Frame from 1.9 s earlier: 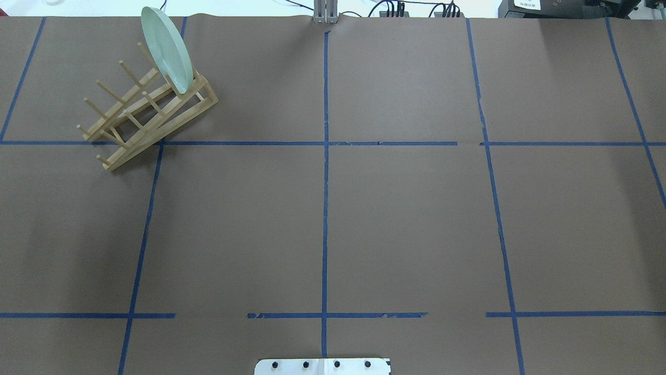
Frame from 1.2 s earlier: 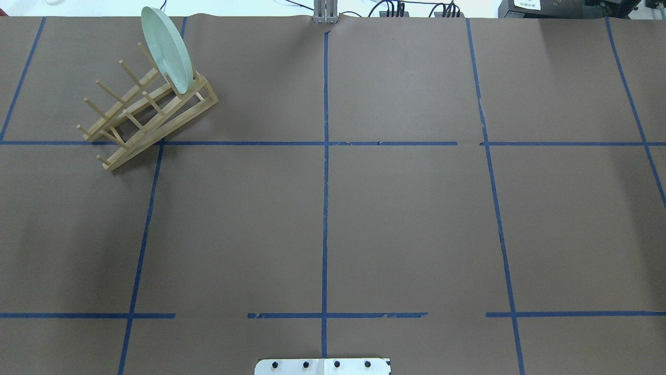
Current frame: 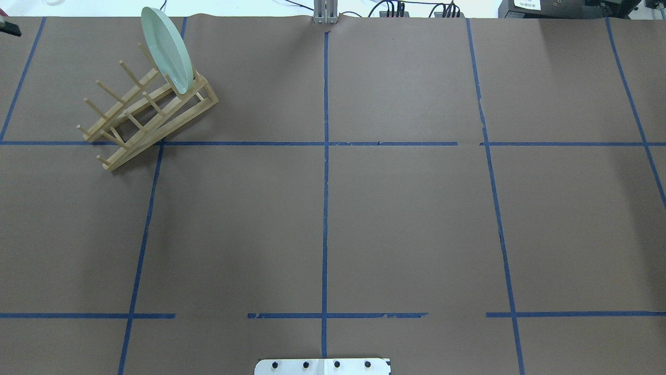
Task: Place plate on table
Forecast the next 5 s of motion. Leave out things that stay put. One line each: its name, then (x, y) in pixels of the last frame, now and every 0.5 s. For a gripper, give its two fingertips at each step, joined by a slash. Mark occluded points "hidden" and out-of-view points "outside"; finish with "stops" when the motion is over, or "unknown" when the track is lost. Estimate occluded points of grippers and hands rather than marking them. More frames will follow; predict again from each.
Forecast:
pale green plate: (168, 50) (168, 50) (168, 50) (168, 50) (168, 50) (167, 50) (164, 40) (171, 18) (193, 100) (215, 182) (231, 236)
robot's left gripper: outside/(22, 36) (95, 40)/(109, 5) (135, 36)/(148, 3) (149, 35)/(161, 8) (158, 28)/(168, 6) (164, 19)/(167, 13) outside outside (240, 59)/(241, 58) (258, 184)/(259, 183) (270, 218)/(271, 218)

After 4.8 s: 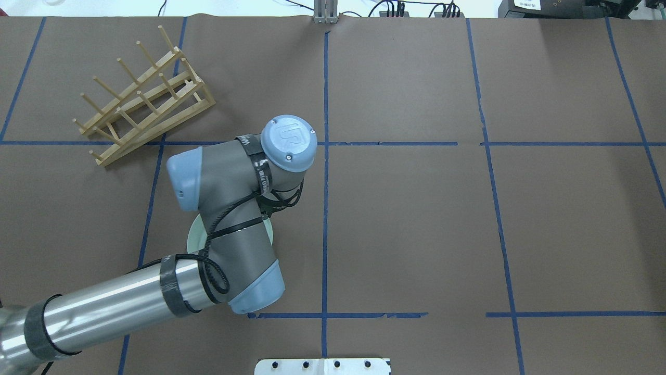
robot's left gripper: (266, 216)/(267, 215) (273, 212)/(275, 212) (246, 179)/(282, 172) (133, 105)/(183, 107) outside outside outside outside outside outside outside

